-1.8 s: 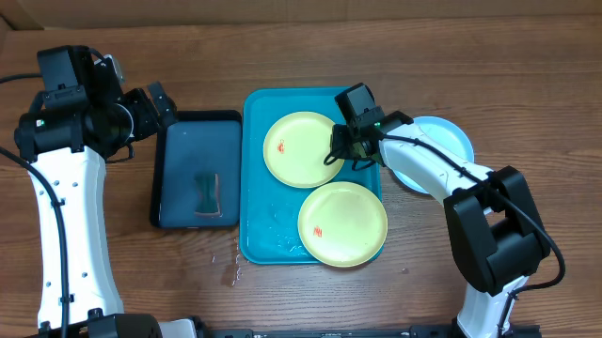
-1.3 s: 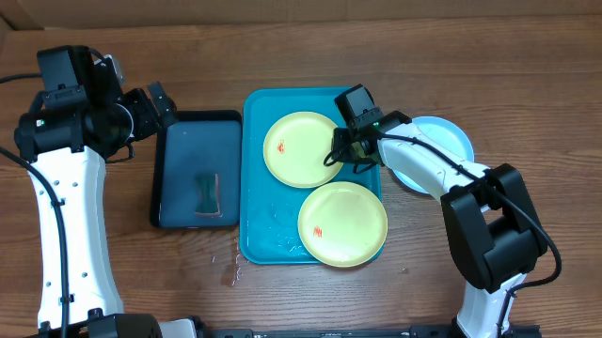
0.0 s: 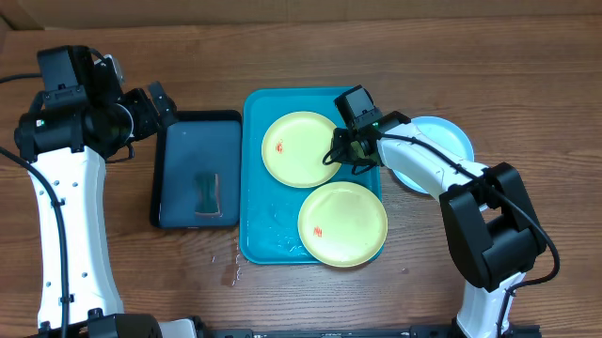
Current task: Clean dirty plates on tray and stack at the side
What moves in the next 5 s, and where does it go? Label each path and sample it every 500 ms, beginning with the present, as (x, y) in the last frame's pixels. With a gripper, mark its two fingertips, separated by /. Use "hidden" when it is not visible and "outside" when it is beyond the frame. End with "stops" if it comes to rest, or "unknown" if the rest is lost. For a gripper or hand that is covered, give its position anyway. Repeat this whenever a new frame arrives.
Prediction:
green sponge: (207, 194) (207, 194) (207, 194) (207, 194) (207, 194) (207, 194) (208, 193) (209, 169) (212, 162) (214, 169) (215, 172)
robot's left gripper: (130, 130)/(174, 106) (170, 165)/(211, 152) (190, 198)/(217, 193) (194, 192)/(214, 188) (197, 199)/(213, 196) (200, 197)/(214, 195) (203, 197)/(212, 196) (211, 171)/(211, 171) (210, 158)/(210, 157) (214, 169)/(214, 169) (210, 170)/(219, 169)

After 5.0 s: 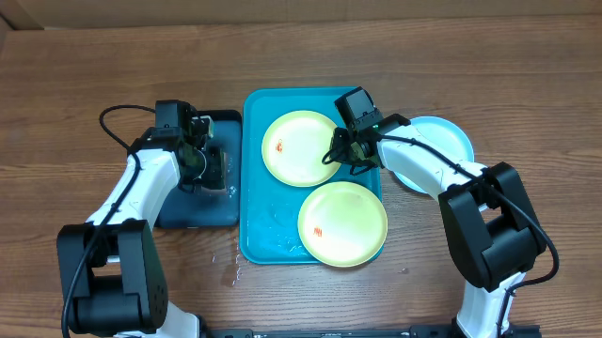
green sponge: (215, 172) (216, 173) (215, 174) (223, 143) (230, 113) (283, 130) (286, 138) (283, 138) (282, 140) (285, 142) (292, 136)
robot's left gripper: (210, 170)/(219, 169) (209, 173)/(217, 172) (214, 174)/(214, 174) (195, 123)/(195, 123) (214, 111)/(215, 111) (294, 134)/(294, 134) (282, 136)/(282, 136) (280, 139)/(281, 139) (279, 141)/(279, 141) (284, 151)/(284, 151) (310, 138)/(310, 138)

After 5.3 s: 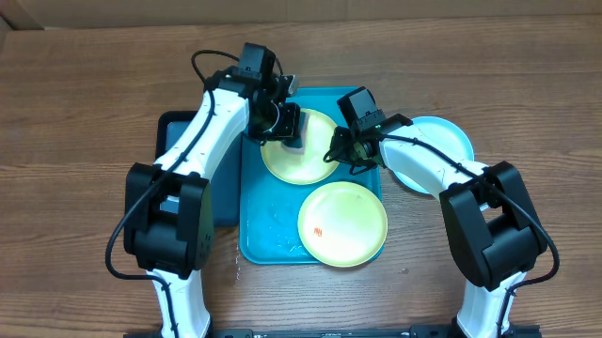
green sponge: (296, 132) (283, 145) (284, 147) (280, 148) (276, 149) (296, 151) (287, 135) (295, 140) (309, 138) (294, 142) (286, 144)
robot's left gripper: (294, 134)/(294, 134) (280, 147)/(281, 147) (287, 150)/(287, 150) (289, 139)/(290, 139) (274, 151)/(274, 151) (303, 152)/(303, 152) (284, 125)/(284, 125) (286, 151)/(286, 151) (307, 136)/(307, 136) (284, 132)/(284, 132) (284, 146)/(284, 146)

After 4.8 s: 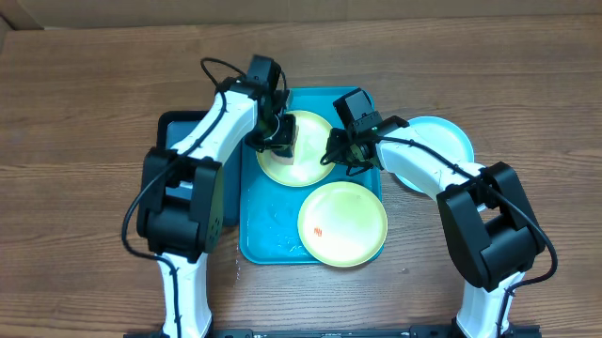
yellow plate: (296, 148) (296, 149) (296, 149) (296, 149) (296, 149) (296, 149) (296, 149) (298, 145) (262, 131) (227, 116) (201, 95)
green sponge: (285, 144) (283, 141) (273, 131) (204, 158) (206, 184) stops
robot's left gripper: (284, 145)/(284, 145) (299, 150)/(299, 150) (267, 133)/(267, 133) (206, 159)/(206, 159) (190, 178)/(219, 176) (177, 123)/(205, 114) (144, 122)/(176, 110) (125, 130)/(177, 113) stops
robot's right gripper: (338, 155)/(338, 155) (338, 155)/(339, 155) (338, 155)/(338, 155) (338, 155)/(338, 155) (336, 155)/(340, 156) (333, 150)/(342, 152) (338, 150)/(342, 151) (340, 151)/(341, 151) (330, 104)/(330, 104) (273, 116)/(273, 116) (244, 120)/(245, 120)

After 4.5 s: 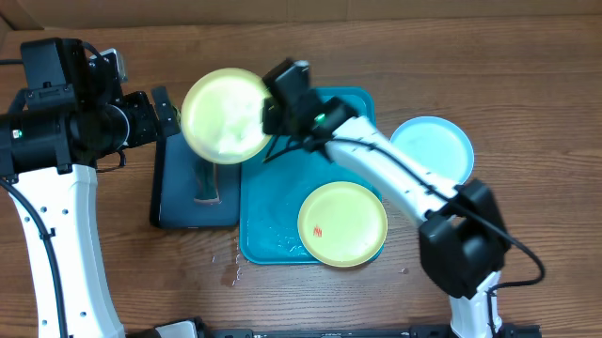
yellow plate: (227, 116) (201, 95) (176, 74) (157, 54) (164, 47) (185, 70) (206, 94) (279, 103) (387, 102) (430, 122) (430, 143)
robot's left gripper: (125, 131)/(177, 113) (125, 131)/(177, 113) (125, 131)/(177, 113) (117, 131)/(170, 112) (113, 132)/(167, 113) (113, 133)/(166, 114) (119, 131)/(172, 113) stops
robot's right gripper: (273, 116)/(273, 116) (244, 120)/(245, 120) (231, 79)/(231, 78) (206, 50)/(207, 50) (209, 49)/(209, 49) (209, 50)/(209, 50) (243, 102)/(243, 102) (322, 81)/(322, 81) (442, 102)/(442, 102) (475, 144)/(476, 144) (467, 168)/(467, 169)

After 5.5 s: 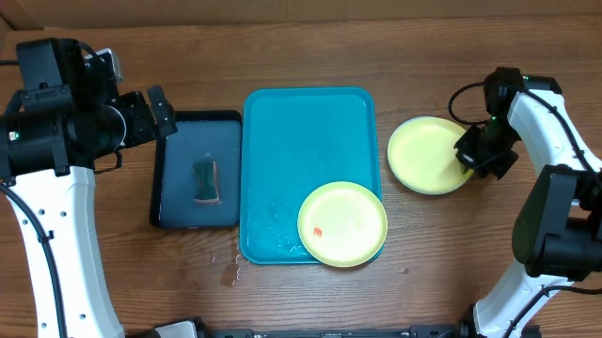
yellow plate: (342, 224) (342, 224) (342, 224) (342, 224) (340, 224) (331, 213) (303, 173) (298, 165) (299, 157) (300, 149) (300, 149)
robot's right gripper: (466, 176)/(471, 179) (435, 174)/(471, 194) (390, 197)/(430, 207) (371, 220)/(407, 222) (374, 224)/(392, 225) (381, 226)/(382, 226) (341, 163)/(342, 163) (325, 151)/(345, 151) (334, 157)/(340, 157) (341, 149)/(348, 150) (342, 142)/(350, 143)

